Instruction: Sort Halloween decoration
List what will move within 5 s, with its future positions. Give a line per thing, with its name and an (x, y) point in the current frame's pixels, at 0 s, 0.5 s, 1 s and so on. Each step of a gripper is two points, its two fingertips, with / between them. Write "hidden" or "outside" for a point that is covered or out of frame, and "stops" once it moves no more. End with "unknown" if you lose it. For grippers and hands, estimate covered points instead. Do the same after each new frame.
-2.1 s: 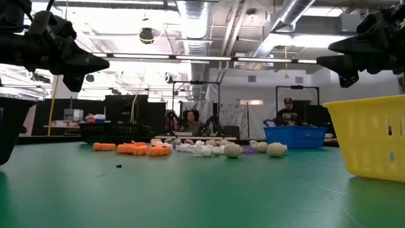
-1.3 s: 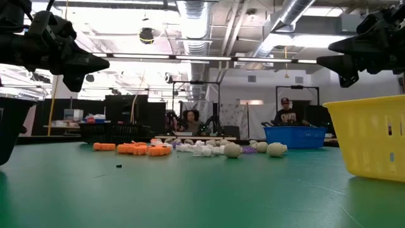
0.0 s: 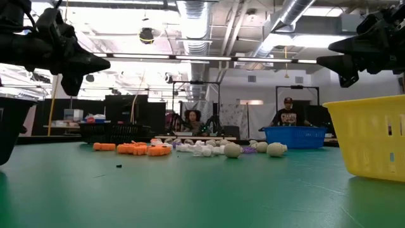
robot's left gripper: (109, 66)/(109, 66) (110, 67)/(110, 67) (111, 69)/(111, 69) (111, 69)/(111, 69) (106, 25)/(105, 21) outside outside outside (119, 0)/outside (119, 2)/outside (118, 3)/outside
robot's right gripper: (324, 56)/(314, 68) (323, 51)/(313, 64) (322, 45)/(314, 65) (317, 49)/(312, 67) (321, 12)/(313, 33) outside/(291, 9) (242, 54)/(245, 58) (222, 108)/(225, 109) (217, 139)/(219, 137) (220, 146)/(223, 145) (222, 146)/(224, 145)

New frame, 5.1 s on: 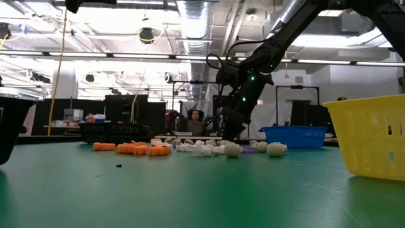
robot's right gripper: (222, 143)/(224, 143) (237, 105)/(240, 106) (285, 115)/(289, 114) (287, 119)/(296, 118) (246, 111)/(253, 112) (245, 143)/(257, 141) (247, 148)/(259, 146) (249, 151)/(256, 150) (243, 141)/(248, 141) (266, 112)/(271, 112) (292, 124)/(298, 122)

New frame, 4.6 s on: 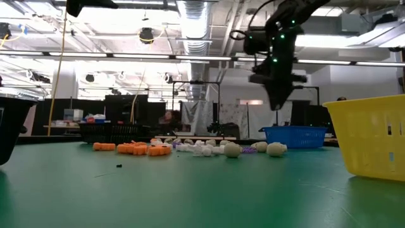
robot's left gripper: (120, 7)/outside (122, 10)/outside (122, 10)/outside outside outside outside outside outside outside outside outside
robot's right gripper: (276, 111)/(281, 110) (289, 125)/(297, 123) (266, 113)/(276, 113) (226, 83)/(234, 89) (203, 104)/(210, 107) (207, 126)/(217, 127) (207, 123)/(218, 124) (205, 140)/(217, 139) (210, 149)/(217, 149) (208, 119)/(212, 120) (222, 140)/(225, 138)

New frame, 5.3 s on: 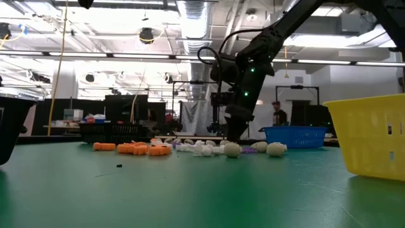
beige miniature skull: (230, 145) (230, 145) (230, 125) (272, 106) hidden hidden hidden hidden hidden hidden hidden
robot's right gripper: (227, 150)/(230, 148) (229, 151)/(230, 150) (227, 123)/(228, 124) (269, 108)/(269, 108) (284, 120)/(288, 119) (228, 106)/(232, 108) (221, 137)/(224, 137) (222, 147)/(224, 146) (224, 152)/(226, 151) (227, 136)/(230, 136) (270, 112)/(274, 111)

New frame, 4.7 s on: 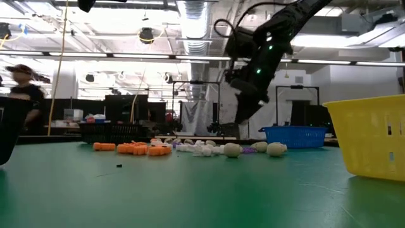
robot's left gripper: (127, 0)/outside (127, 1)/outside (128, 2)/outside (136, 11)/(140, 0) (137, 10)/outside (137, 11)/outside (137, 10)/outside (137, 9)/outside (137, 9)/outside (137, 9)/outside (136, 12)/(139, 2)
robot's right gripper: (239, 122)/(242, 122) (280, 114)/(284, 113) (277, 122)/(283, 122) (211, 94)/(218, 98) (188, 121)/(197, 123) (184, 131)/(194, 132) (183, 131)/(194, 132) (185, 138)/(195, 139) (188, 143)/(197, 144) (194, 146)/(196, 146) (194, 125)/(195, 125)

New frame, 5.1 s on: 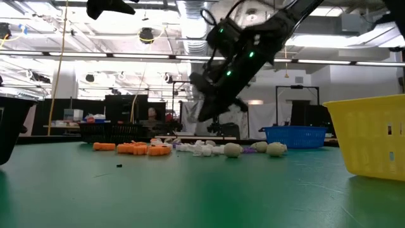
robot's left gripper: (135, 12)/(139, 2) (135, 13)/(139, 3) (135, 14)/(138, 5) (133, 17)/(137, 8) (133, 17)/(136, 8) (133, 18)/(136, 9) (132, 18)/(135, 10) (129, 17)/(133, 9) (124, 11)/(127, 1) stops
robot's right gripper: (202, 118)/(203, 119) (226, 103)/(228, 103) (176, 128)/(188, 133) (178, 136)/(190, 138) (186, 142)/(198, 144) (192, 143)/(193, 144) (183, 118)/(193, 122) (182, 125)/(195, 129) (185, 127)/(197, 132) (187, 129)/(200, 134) (188, 130)/(201, 134)

